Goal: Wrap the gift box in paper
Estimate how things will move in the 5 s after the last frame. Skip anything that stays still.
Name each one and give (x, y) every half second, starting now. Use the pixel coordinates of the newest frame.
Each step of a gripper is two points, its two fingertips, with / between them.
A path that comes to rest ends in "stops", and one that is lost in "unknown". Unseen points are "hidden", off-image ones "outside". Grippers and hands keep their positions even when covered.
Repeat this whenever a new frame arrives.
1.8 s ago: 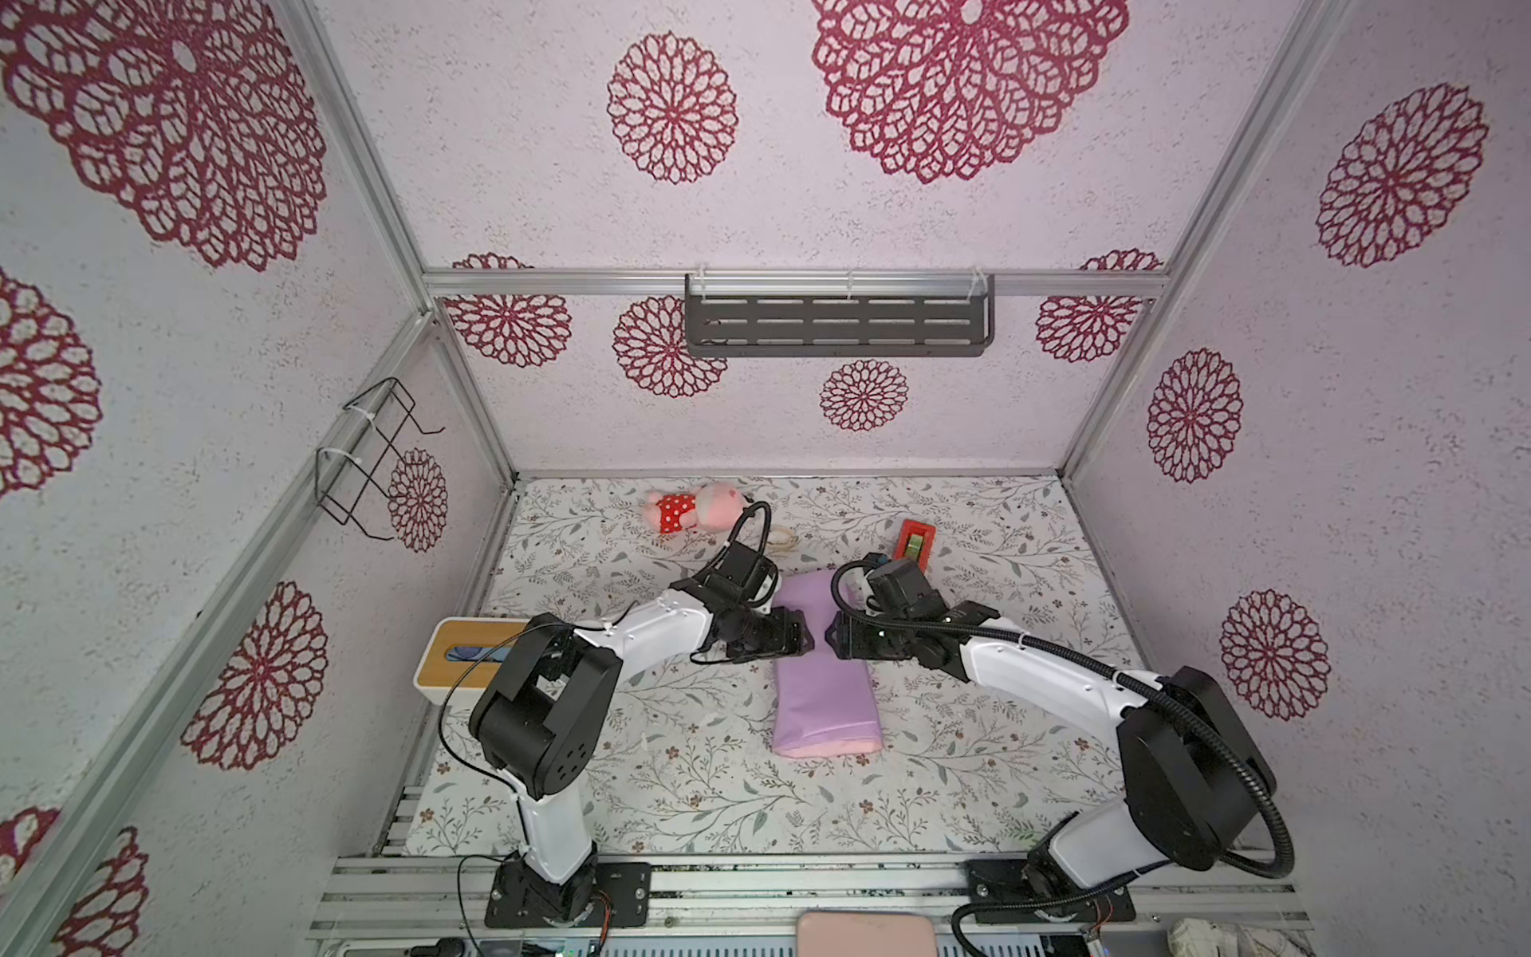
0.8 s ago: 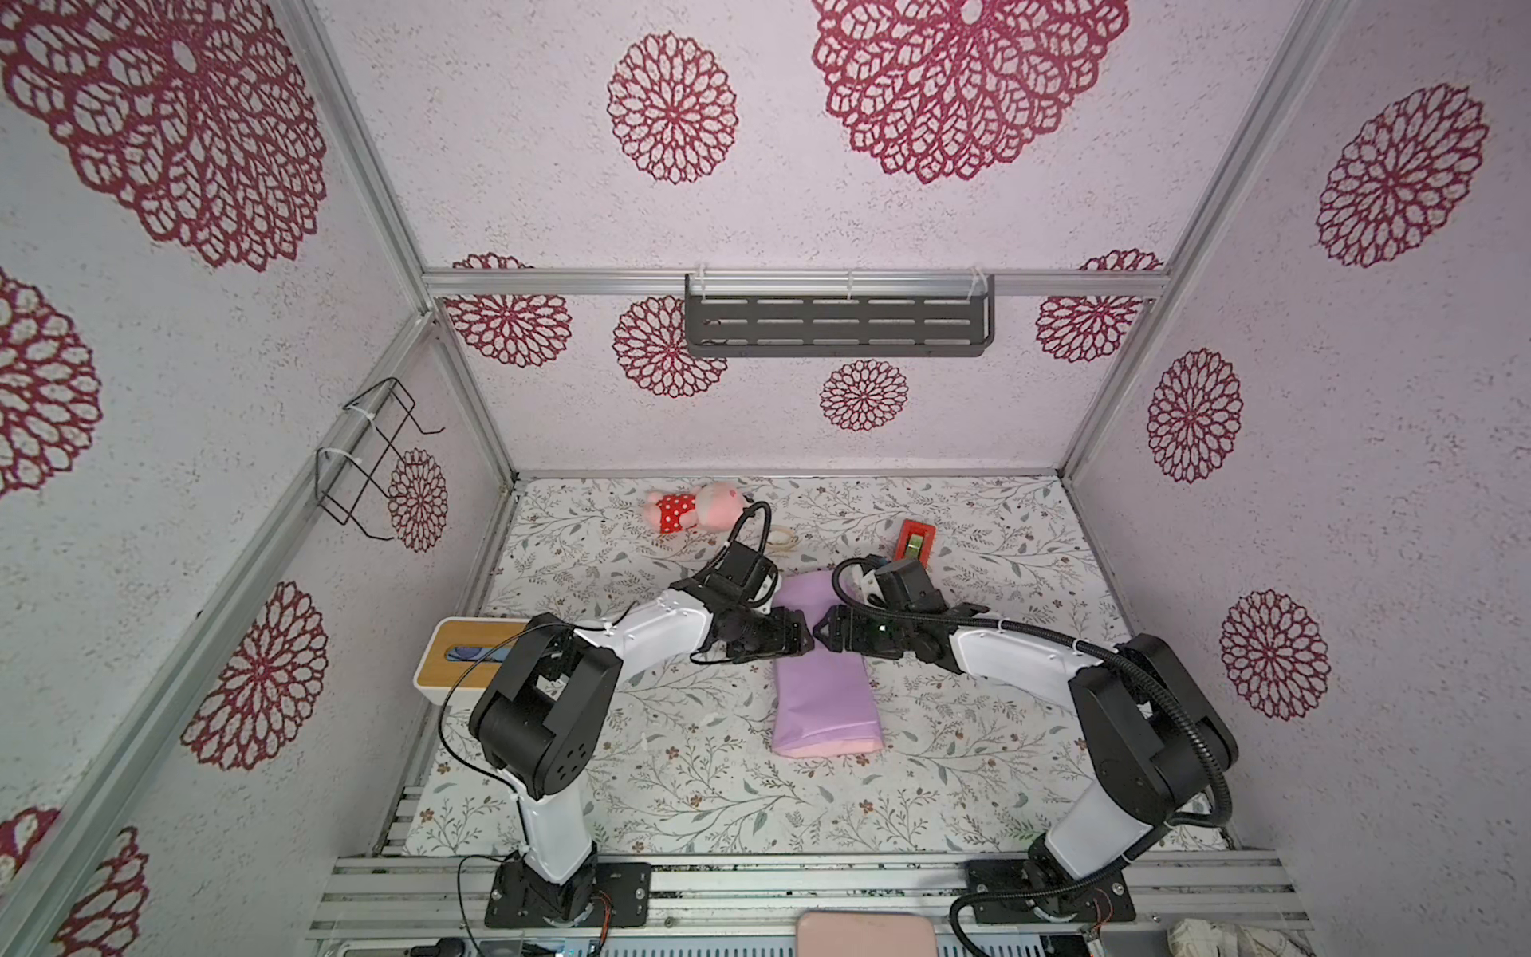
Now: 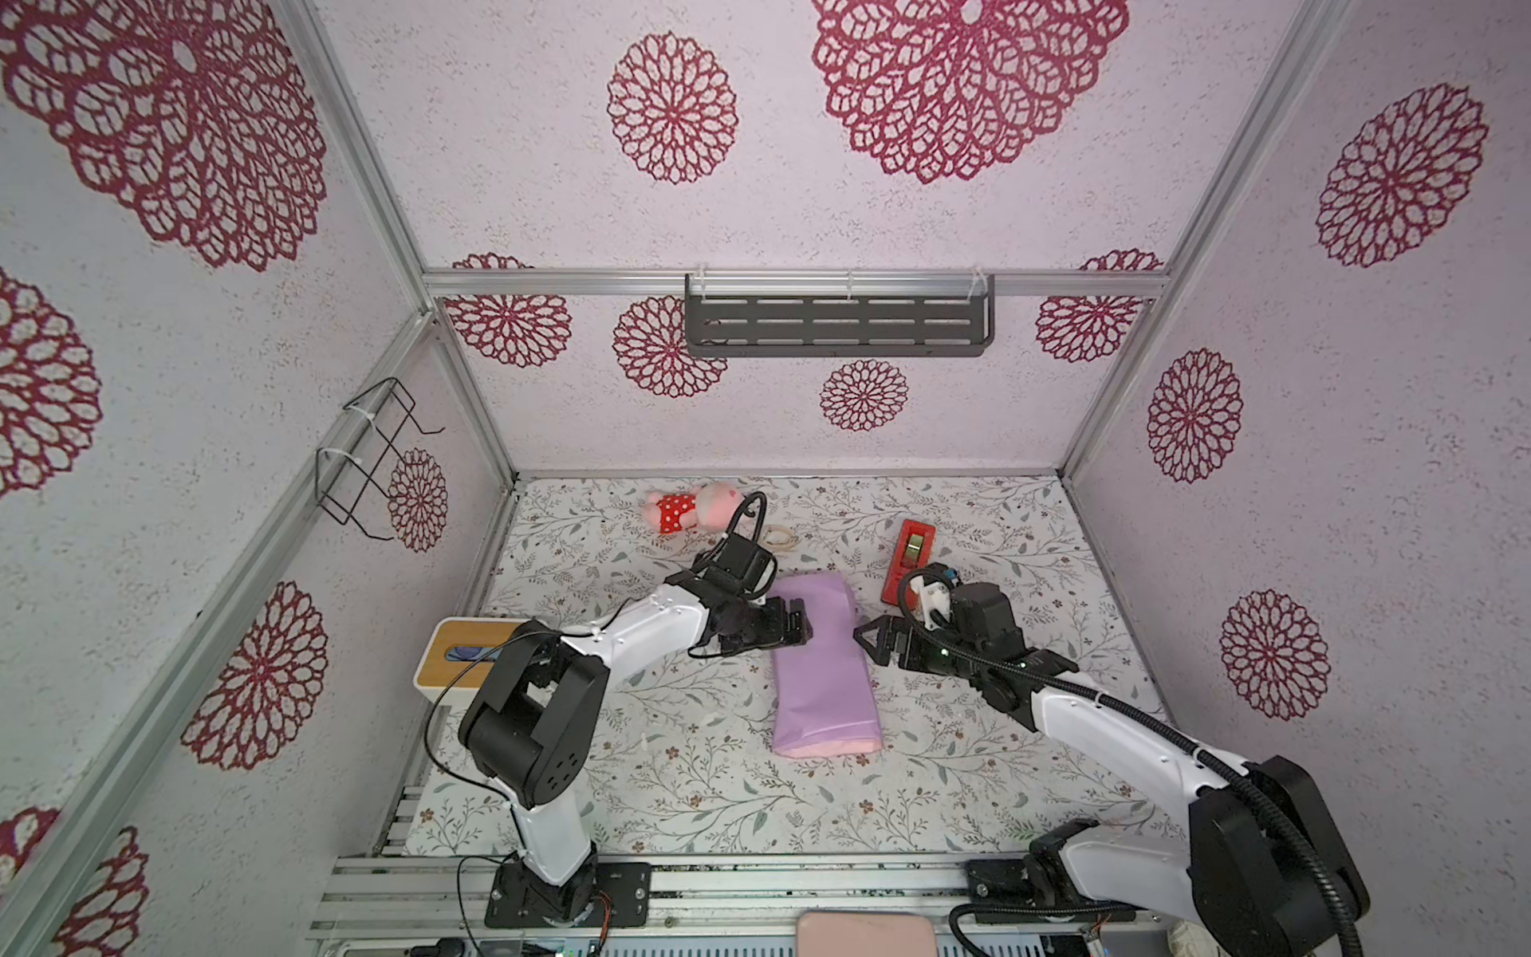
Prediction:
gift box in purple wrapping paper: (823, 663) (816, 654) (810, 644) stops
robot's left gripper: (759, 643)/(811, 633) (761, 674)/(796, 663) (767, 655)/(798, 645) (751, 634)/(790, 619) (740, 668)/(783, 655) (753, 692)/(793, 692) (753, 693)/(790, 698) (745, 685)/(785, 689) (753, 688)/(783, 690) (751, 686)/(787, 686) (749, 681)/(799, 683)
robot's right gripper: (855, 633)/(898, 641) (842, 676)/(879, 682) (830, 657)/(858, 663) (818, 633)/(859, 640) (828, 669)/(875, 670) (829, 687)/(870, 685) (831, 683)/(869, 679) stops

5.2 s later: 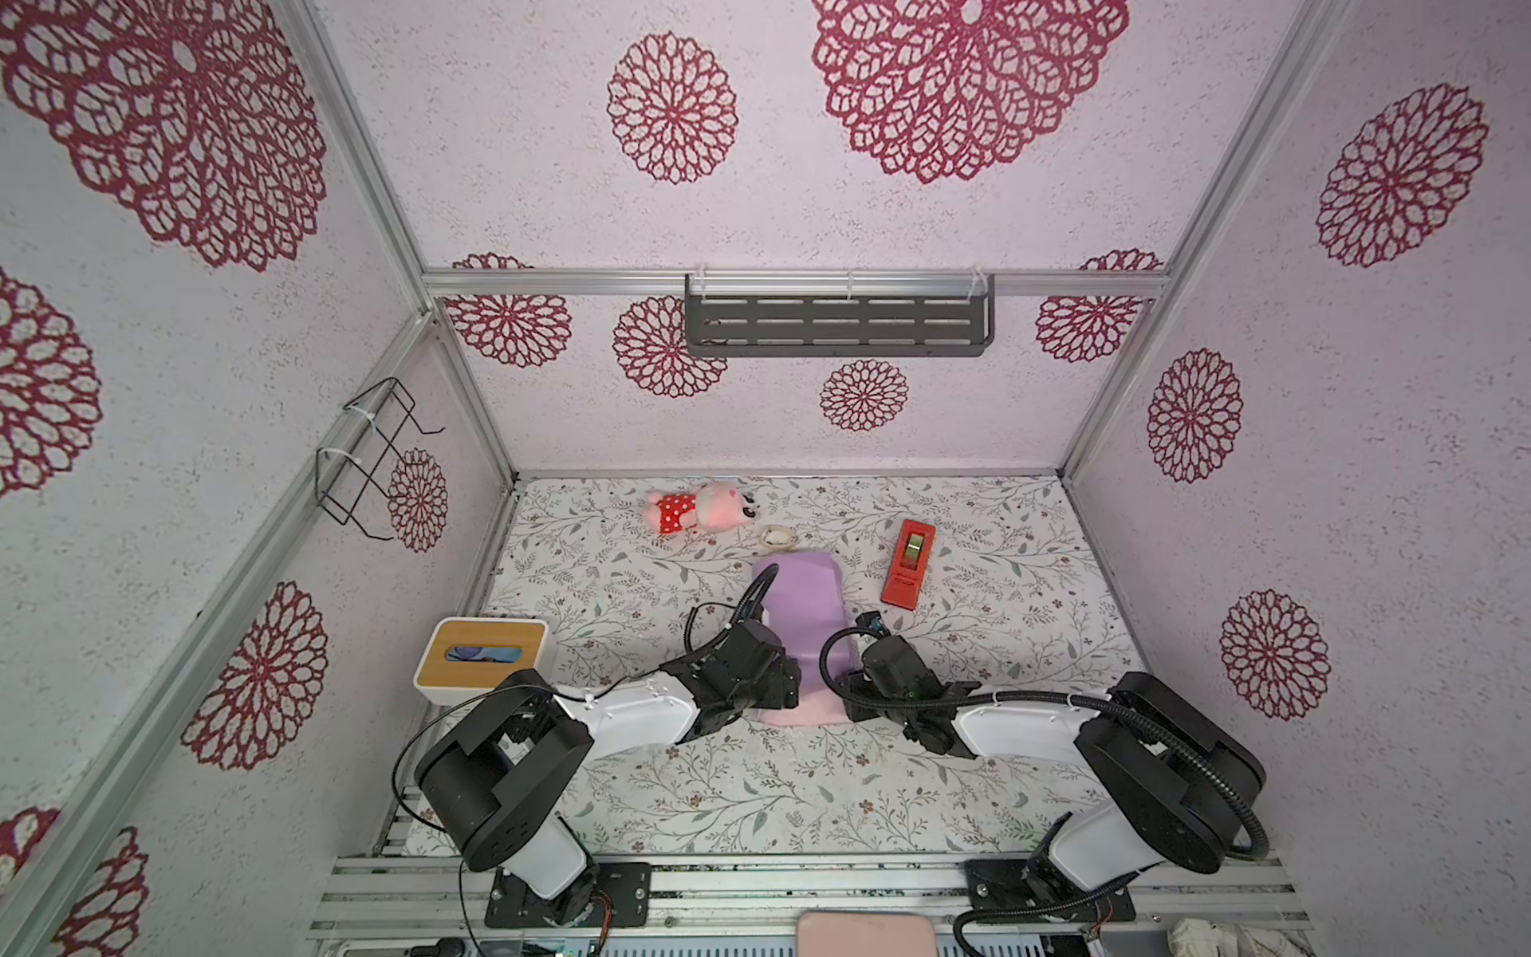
robot's left gripper: (752, 674)/(799, 676) (745, 677)/(785, 678) (746, 685)/(772, 686) stops

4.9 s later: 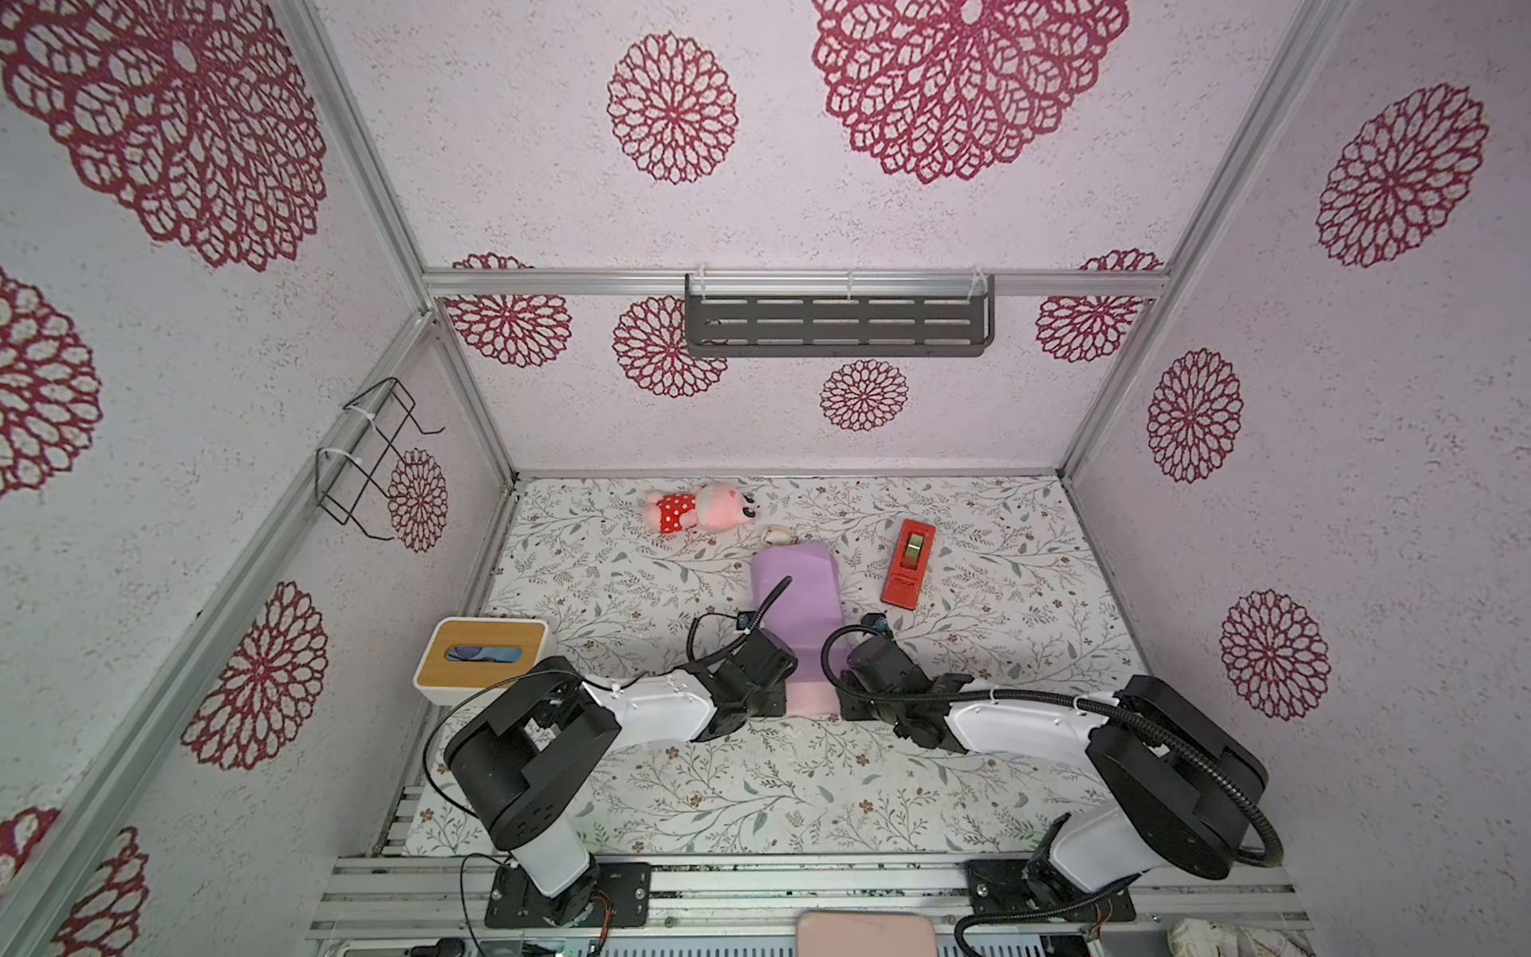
robot's left gripper: (765, 687)/(767, 687) (765, 687)/(767, 687) (765, 686)/(767, 686) (754, 674)/(777, 674) (761, 659)/(765, 659) (761, 660)/(764, 660) (751, 656)/(765, 656) (760, 653)/(762, 653) (752, 655)/(766, 656) (749, 675)/(762, 675) (758, 671)/(765, 671)
robot's right gripper: (838, 686)/(864, 686) (841, 659)/(851, 659) stops

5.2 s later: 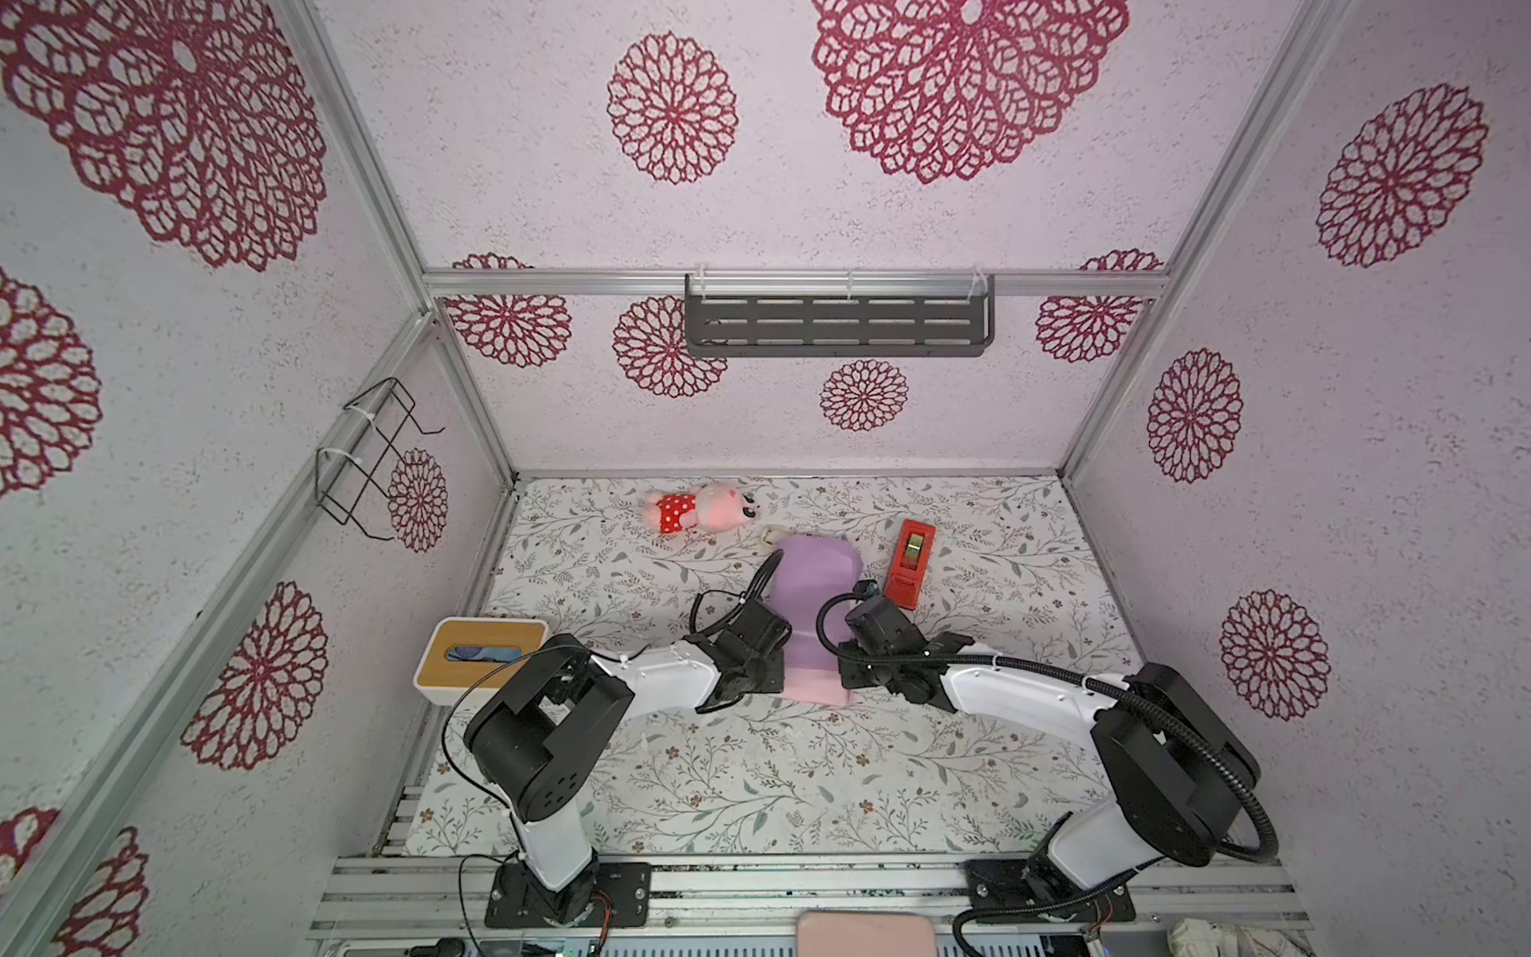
robot's left gripper: (759, 668)/(769, 668) (764, 662)/(766, 662) (764, 661)/(766, 661) (735, 670)/(778, 668) (750, 593)/(797, 634) (798, 582)/(804, 643) (803, 592)/(801, 645) stops
robot's right gripper: (849, 657)/(856, 656) (850, 659)/(859, 658) (848, 658)/(864, 657) (850, 663)/(878, 660) (887, 646)/(920, 652) (896, 657)/(928, 665) (891, 650)/(922, 658) (879, 656)/(907, 662) (859, 667)/(876, 670) (850, 665)/(862, 668) (846, 662)/(857, 665)

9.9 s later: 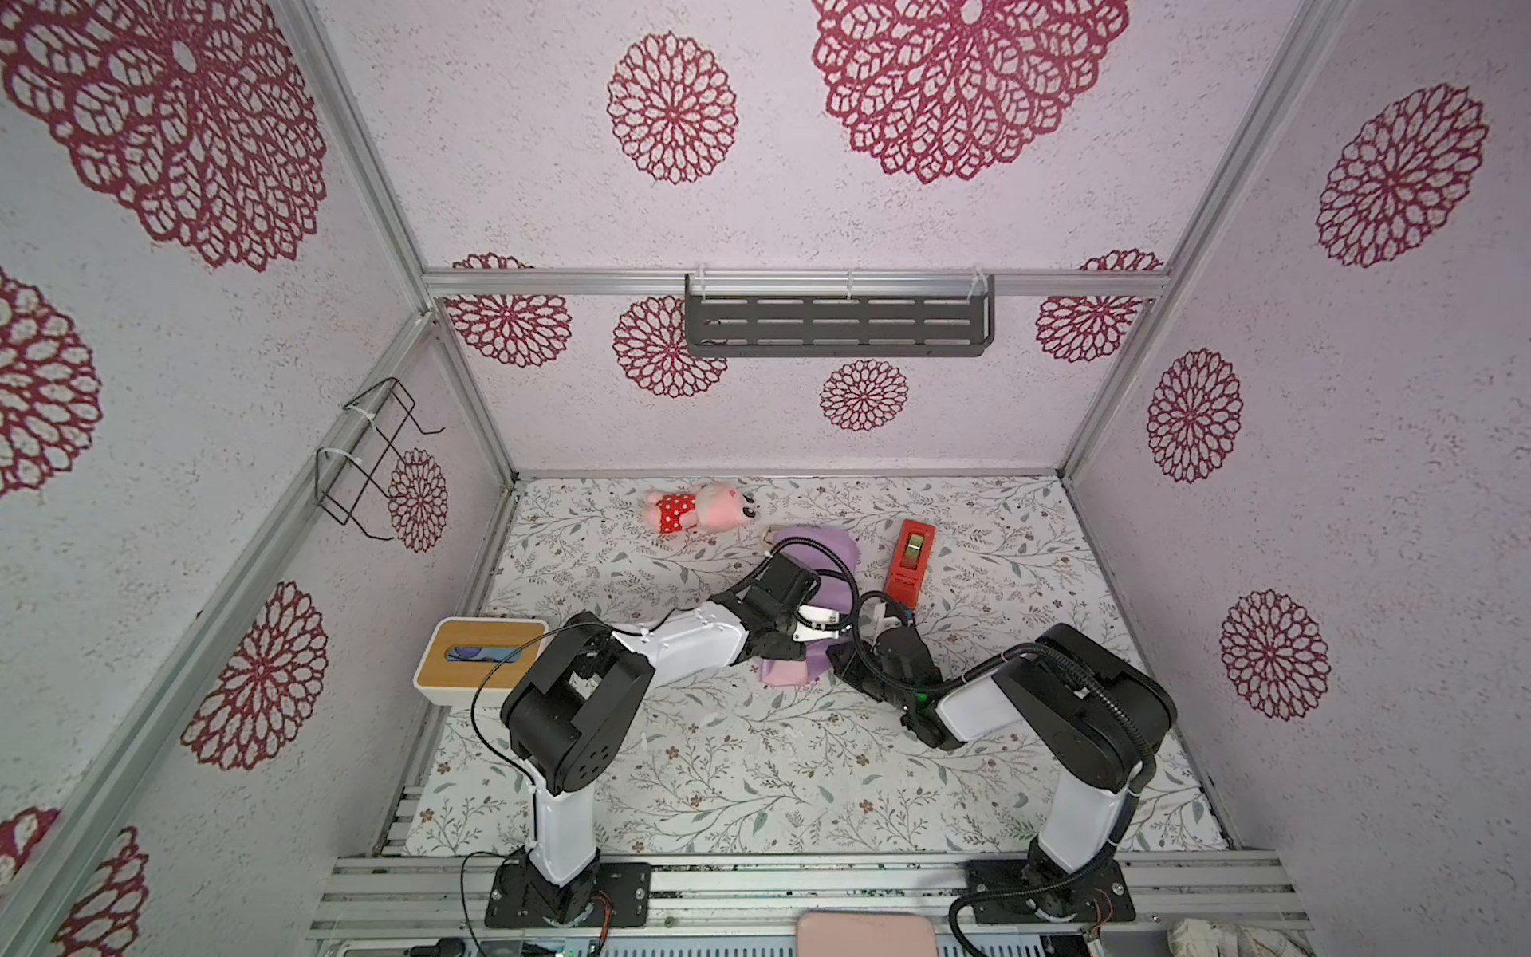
gift box in purple wrapping paper: (809, 605) (809, 605) (809, 605) (809, 605) (809, 605) (809, 605) (809, 605) (809, 605) (809, 605) (809, 610) (816, 642)
robot's left gripper: (800, 596)/(798, 641) (800, 596)/(798, 641) (800, 596)/(798, 641) (799, 596)/(798, 640) (799, 596)/(798, 640) (799, 596)/(798, 640) (800, 595)/(801, 641) (812, 567)/(835, 626) (742, 577)/(784, 566) (770, 593)/(803, 579) (783, 641)/(816, 628)
robot's right gripper: (828, 649)/(833, 653) (827, 650)/(831, 654) (818, 661)/(821, 664) (807, 671)/(810, 674) (816, 668)/(818, 671) (813, 676)/(815, 679) (824, 684)/(826, 688) (872, 623)/(886, 636) (834, 582)/(865, 603) (819, 592)/(846, 610) (833, 629)/(860, 646)

